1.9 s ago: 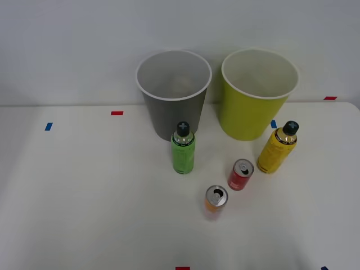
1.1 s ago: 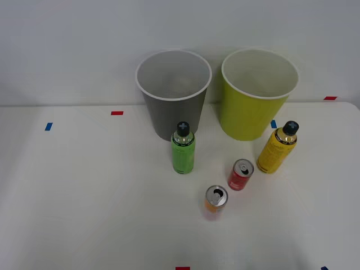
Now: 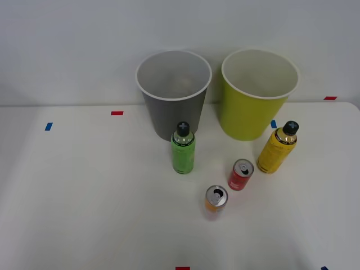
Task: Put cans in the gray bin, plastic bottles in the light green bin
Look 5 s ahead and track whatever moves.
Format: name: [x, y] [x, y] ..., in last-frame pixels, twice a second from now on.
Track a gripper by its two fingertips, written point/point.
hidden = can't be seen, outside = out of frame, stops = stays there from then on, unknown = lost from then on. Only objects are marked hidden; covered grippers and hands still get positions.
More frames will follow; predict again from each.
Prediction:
robot's right gripper: outside outside outside outside outside/[318, 263] [269, 246]/[310, 241] [267, 201]/[307, 202] [262, 168]/[300, 169] [259, 148]/[296, 150] [260, 141]/[296, 142] [263, 139]/[292, 139]

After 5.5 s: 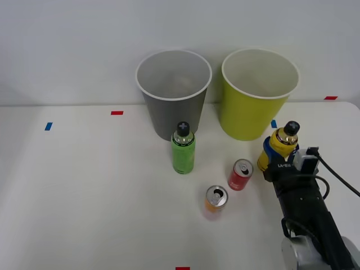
yellow plastic bottle with black cap: [278, 148] [280, 147] [282, 147] [282, 138] [280, 108] [285, 67] [291, 37] [287, 20] [277, 23] [263, 41] [246, 83]
robot's right gripper: [275, 139]/[280, 138] [274, 139]/[280, 139] [278, 140]/[283, 140] [278, 131]/[284, 131] [273, 102]/[279, 103] [282, 53]/[287, 54] [300, 3]/[306, 6] [289, 1]/[295, 4] [270, 13]/[276, 14] [263, 9]/[285, 11] [257, 7]/[296, 12]

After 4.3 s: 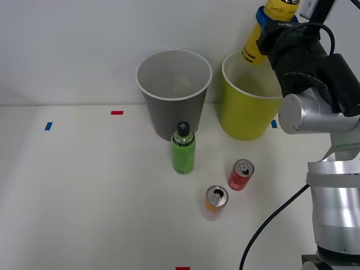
yellow plastic bottle with black cap: [272, 24] [247, 76] [247, 91] [240, 98] [241, 95] [242, 96] [242, 98] [240, 98] stops
robot's right gripper: [268, 10]/[278, 11] [256, 7]/[296, 12] [256, 8]/[295, 14] [258, 17]/[294, 25] [278, 37]/[316, 44] [308, 71]/[349, 79] [317, 109]/outside [309, 172]/[353, 181] [303, 196]/[342, 204] [294, 213]/[337, 215] [297, 234]/[346, 239]

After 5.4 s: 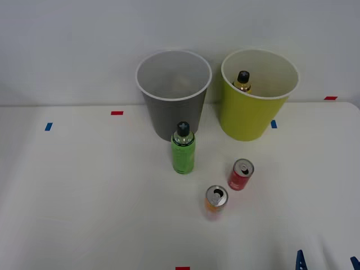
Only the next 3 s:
robot's right gripper: [304, 255]/[352, 261] [295, 263]/outside [292, 267]/outside stops

